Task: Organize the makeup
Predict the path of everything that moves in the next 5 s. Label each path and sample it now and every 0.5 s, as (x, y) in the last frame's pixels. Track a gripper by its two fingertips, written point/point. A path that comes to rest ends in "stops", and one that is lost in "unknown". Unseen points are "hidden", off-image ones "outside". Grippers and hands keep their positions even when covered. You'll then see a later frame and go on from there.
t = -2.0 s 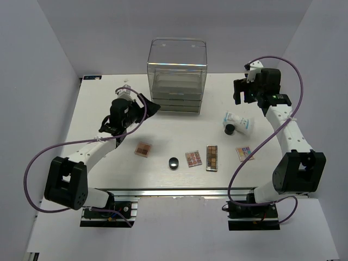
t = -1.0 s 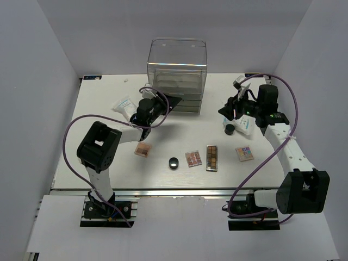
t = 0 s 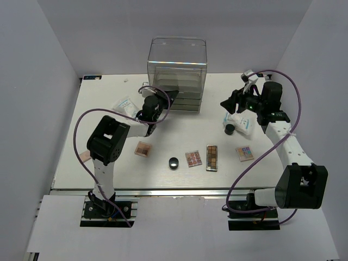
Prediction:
white and blue cotton pad packet: (126, 109) (126, 109) (126, 109) (126, 109) (126, 109) (126, 109) (126, 109) (128, 112) (129, 111) (129, 108) (136, 110)
robot's left gripper: (176, 92)/(177, 91) (175, 93)/(176, 92) (176, 89)/(176, 88) (175, 86)/(175, 85) (175, 87)/(175, 87) (168, 90)/(172, 87) (142, 112)/(153, 104) (126, 123)/(139, 113) (121, 118)/(133, 110) (128, 108)/(129, 107) (133, 114)/(134, 113)
robot's right gripper: (221, 103)/(229, 98) (218, 105)/(225, 100) (206, 99)/(213, 98) (198, 84)/(204, 84) (195, 80)/(197, 80) stops

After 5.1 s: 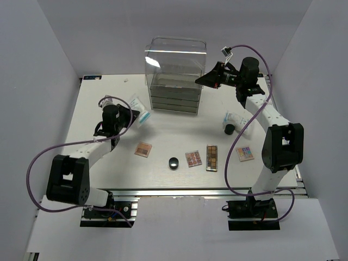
white and blue cotton pad packet: (138, 111) (160, 99) (172, 85) (178, 78) (180, 85) stops
white and blue cotton pad packet: (238, 123) (238, 123) (238, 123) (238, 123) (238, 123) (238, 123) (238, 123) (238, 123) (237, 120) (225, 115) (194, 120)
robot's left gripper: (138, 113)/(139, 112) (166, 104)/(167, 103) (171, 87)/(172, 86) (171, 79)/(172, 70) (167, 91)/(168, 81) (167, 88)/(168, 78) (167, 81)/(167, 72) (167, 73)/(166, 64) (167, 72)/(166, 62) (167, 69)/(166, 59) (167, 69)/(166, 58)
robot's right gripper: (196, 80)/(196, 80) (196, 79)/(196, 79) (197, 78)/(197, 78) (197, 77)/(197, 77) (197, 77)/(197, 77) (197, 77)/(200, 78) (223, 86)/(234, 83) (231, 121)/(242, 114) (234, 120)/(236, 118) (226, 113)/(227, 110) (191, 121)/(191, 118)

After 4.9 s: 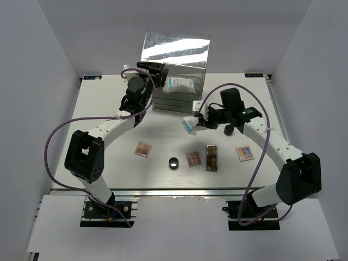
white and blue cotton pad packet: (197, 125) (182, 105) (182, 89) (180, 82) stops
robot's left gripper: (167, 69)/(167, 58) (167, 70)/(166, 58) (166, 70)/(166, 59) (166, 70)/(166, 59) (165, 69)/(165, 58) (164, 72)/(164, 61) (164, 86)/(165, 75) (161, 108)/(164, 98) (166, 113)/(169, 106) (171, 103)/(173, 98) (174, 100)/(174, 98)
robot's right gripper: (197, 123)/(197, 120) (183, 104)/(184, 101) (181, 90)/(182, 87) (179, 81)/(184, 73) (181, 88)/(183, 82) (189, 82)/(189, 82) (189, 75)/(189, 75) (190, 108)/(190, 107) (203, 115)/(208, 108) (206, 111)/(211, 106) (208, 110)/(213, 105)

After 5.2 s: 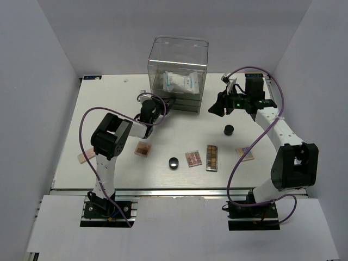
small black round jar: (229, 130) (229, 130) (229, 130) (229, 130) (229, 131) (211, 125) (192, 114) (190, 110) (189, 112) stops
robot's left gripper: (174, 99)/(174, 99) (170, 109)/(170, 109) (168, 119)/(171, 110) (160, 119)/(169, 109) (137, 119)/(152, 112) (138, 125)/(153, 123) (142, 129)/(156, 128) (143, 135)/(157, 134) (147, 139)/(160, 140) (151, 139)/(164, 141) (143, 136)/(159, 137)
robot's right gripper: (209, 110)/(214, 105) (211, 112)/(218, 106) (216, 121)/(229, 115) (222, 130)/(234, 125) (226, 132)/(234, 129) (215, 128)/(220, 121) (185, 110)/(191, 104) (185, 110)/(192, 104) (183, 111)/(193, 104) (189, 111)/(199, 98) (213, 116)/(224, 107)

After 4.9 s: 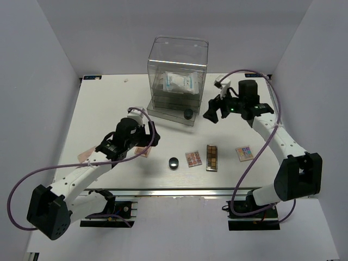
black round jar with shiny lid: (173, 163) (173, 163) (173, 163) (173, 163) (173, 144) (173, 109) (177, 109) (178, 114) (178, 114) hidden hidden
robot's left gripper: (143, 135)/(159, 137) (156, 149)/(171, 152) (165, 156)/(181, 160) (163, 157)/(177, 160) (166, 157)/(176, 159) (164, 106)/(173, 102) (171, 108)/(180, 103) (167, 104)/(179, 98) (142, 129)/(144, 128) (135, 142)/(138, 140) (140, 143)/(145, 139)
robot's right gripper: (204, 115)/(214, 105) (220, 134)/(232, 125) (225, 138)/(237, 130) (224, 138)/(236, 130) (224, 138)/(236, 130) (224, 138)/(236, 130) (222, 139)/(233, 130) (208, 141)/(208, 138) (181, 129)/(181, 129) (178, 123)/(182, 109) (178, 117)/(183, 102)

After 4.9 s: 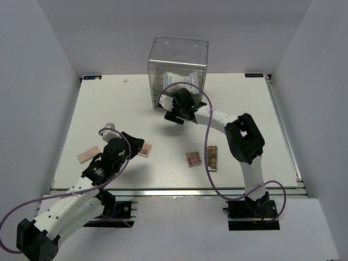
clear acrylic makeup organizer: (178, 74) (178, 74) (178, 74) (178, 74) (178, 74) (178, 74) (177, 81) (176, 83) stops
long brown eyeshadow palette: (212, 158) (212, 158) (212, 158) (212, 158) (212, 158) (212, 158) (212, 158) (212, 158) (213, 158) (214, 157) (215, 151)
robot's left gripper: (139, 143)/(143, 140) (151, 139)/(155, 135) (172, 122)/(175, 118) (178, 108)/(180, 103) (175, 108)/(176, 104) (176, 105)/(176, 105) (170, 119)/(170, 119) (165, 129)/(169, 122) (147, 117)/(159, 111) (124, 137)/(138, 130) (120, 144)/(134, 135)
robot's right gripper: (178, 117)/(183, 102) (183, 120)/(187, 107) (217, 120)/(217, 120) (226, 121)/(226, 121) (226, 121)/(226, 121) (226, 122)/(226, 122) (224, 131)/(228, 127) (213, 147)/(225, 141) (207, 156)/(222, 153) (208, 153)/(220, 151) (209, 149)/(218, 144)

